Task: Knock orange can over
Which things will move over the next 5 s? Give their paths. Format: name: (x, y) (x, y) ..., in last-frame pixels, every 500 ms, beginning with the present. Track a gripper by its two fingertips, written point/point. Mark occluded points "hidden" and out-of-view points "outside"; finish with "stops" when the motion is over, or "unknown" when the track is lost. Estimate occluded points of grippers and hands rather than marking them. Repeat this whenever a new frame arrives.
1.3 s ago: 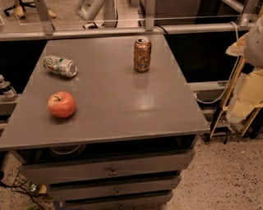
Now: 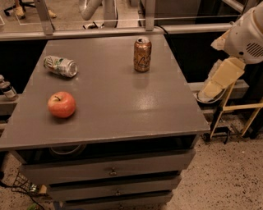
robot gripper: (202, 98)/(212, 45) (194, 93)/(208, 46) (185, 87)/(201, 46) (169, 80)/(190, 45) (156, 73)/(180, 43) (149, 70)/(173, 43) (142, 67)/(166, 42) (136, 65)/(161, 41) (133, 64)/(157, 42) (128, 63)/(153, 42) (127, 60)/(144, 45)

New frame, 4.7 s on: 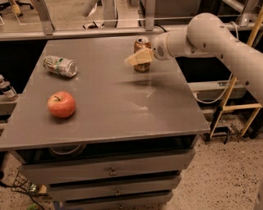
orange soda can: (142, 55) (138, 56) (137, 56) (143, 48) (145, 48) (142, 66) (142, 74) (142, 77) (143, 79) (141, 81) (138, 81)
robot gripper: (126, 62)/(151, 43) (128, 58)/(141, 46) (129, 57)/(138, 47) (134, 52)/(143, 42) (136, 55)/(143, 45) (138, 76)/(142, 62) (140, 84)/(141, 69) (141, 88)/(142, 72) (141, 91)/(142, 74) (144, 96)/(142, 70) (149, 98)/(143, 60)

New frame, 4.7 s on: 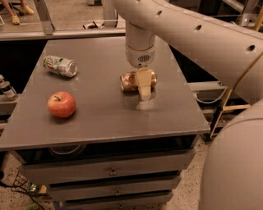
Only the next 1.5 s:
robot gripper: (145, 98)/(141, 66) (150, 97)/(144, 57) (163, 93)/(153, 46) (173, 89)/(162, 38)

